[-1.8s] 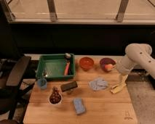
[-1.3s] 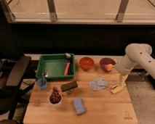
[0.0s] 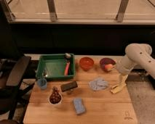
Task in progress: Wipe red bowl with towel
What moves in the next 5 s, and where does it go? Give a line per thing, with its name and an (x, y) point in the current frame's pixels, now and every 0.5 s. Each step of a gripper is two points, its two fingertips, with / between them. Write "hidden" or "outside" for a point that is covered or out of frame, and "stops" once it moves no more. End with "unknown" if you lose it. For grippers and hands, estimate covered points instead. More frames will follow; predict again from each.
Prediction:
light blue towel: (99, 84) (99, 84) (99, 84) (99, 84) (99, 85) (100, 83) (100, 80) (95, 66) (92, 63) (90, 61) (83, 62)
robot's right gripper: (119, 85)/(108, 72) (116, 85)/(106, 72) (108, 88)/(98, 76) (103, 90)/(93, 80) (100, 90)/(95, 84) (98, 87)/(97, 86) (99, 81)/(98, 81) (94, 67)/(93, 66) (91, 64)/(91, 63) (90, 62)/(90, 61) (82, 62)/(82, 61)

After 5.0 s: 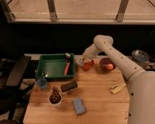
light blue towel: (83, 62) (81, 64) (82, 64) (84, 64) (86, 64) (85, 63) (86, 64) (86, 64) (84, 62) (86, 64) (90, 64)
robot's right gripper: (82, 62)/(82, 61) (80, 65)/(80, 64) (81, 65)/(81, 64) (84, 66)/(83, 65) (86, 65)/(85, 64) (82, 64)/(81, 64) (84, 67)/(83, 67) (87, 65)/(87, 65) (84, 63)/(83, 62) (85, 67)/(84, 66) (91, 65)/(91, 65)

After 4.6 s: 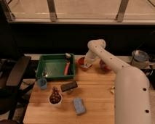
light blue towel: (86, 65) (91, 63) (89, 63) (89, 62) (92, 63) (90, 60) (89, 63) (91, 62) (91, 61) (87, 61) (90, 63)
red bowl: (85, 64) (88, 64) (89, 63) stops
robot's right gripper: (86, 67)/(85, 67) (91, 64)/(90, 63) (86, 62)/(86, 61) (86, 64)/(86, 63) (92, 64)/(92, 63) (90, 61)/(89, 60) (88, 63)/(87, 62) (93, 66)/(93, 65) (91, 62)/(91, 61) (86, 62)/(86, 61) (88, 65)/(87, 65)

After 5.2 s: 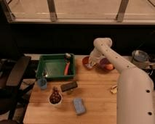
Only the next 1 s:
light blue towel: (91, 65) (88, 61) (88, 64)
robot's right gripper: (90, 66)/(89, 65) (90, 63)/(89, 62) (85, 65)/(85, 65)

